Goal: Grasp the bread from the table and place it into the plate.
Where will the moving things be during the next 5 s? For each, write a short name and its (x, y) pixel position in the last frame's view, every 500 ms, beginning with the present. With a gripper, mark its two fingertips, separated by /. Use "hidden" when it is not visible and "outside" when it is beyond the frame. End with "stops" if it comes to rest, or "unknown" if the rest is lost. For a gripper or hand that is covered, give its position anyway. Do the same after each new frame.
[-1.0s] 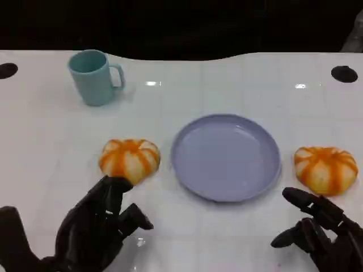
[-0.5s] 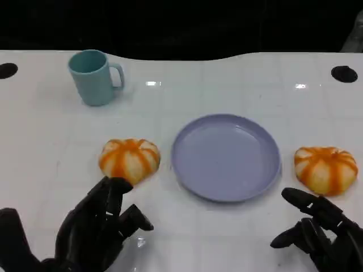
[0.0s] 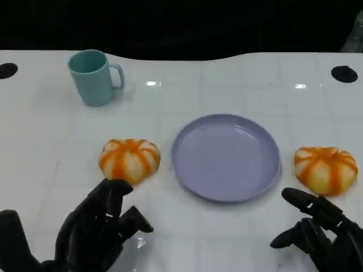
orange-striped bread bun: (130, 162) (130, 162) (130, 162) (130, 162) (130, 162) (130, 160) (133, 148) (160, 118) (212, 106) (235, 130) (233, 144)
left gripper: (153, 230)/(132, 189) (135, 194)/(136, 160) (132, 175)/(143, 110) (128, 180)/(145, 123) (128, 177)/(144, 138) (129, 173)/(141, 143) (132, 161)/(140, 132) (158, 133)/(165, 103) (206, 122)/(219, 93) (229, 139)/(244, 109) (230, 135)/(244, 101)

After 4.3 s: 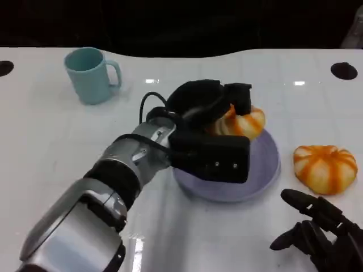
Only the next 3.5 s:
orange-striped bread bun: (236, 125) (234, 138) (231, 152) (229, 166) stops
left gripper: (228, 141)/(244, 113) (230, 137)/(244, 104) (231, 133)/(244, 96) (233, 129)/(244, 88) (209, 125)/(206, 85) (158, 152)/(130, 116) (154, 222)/(126, 182) (157, 236)/(132, 196)

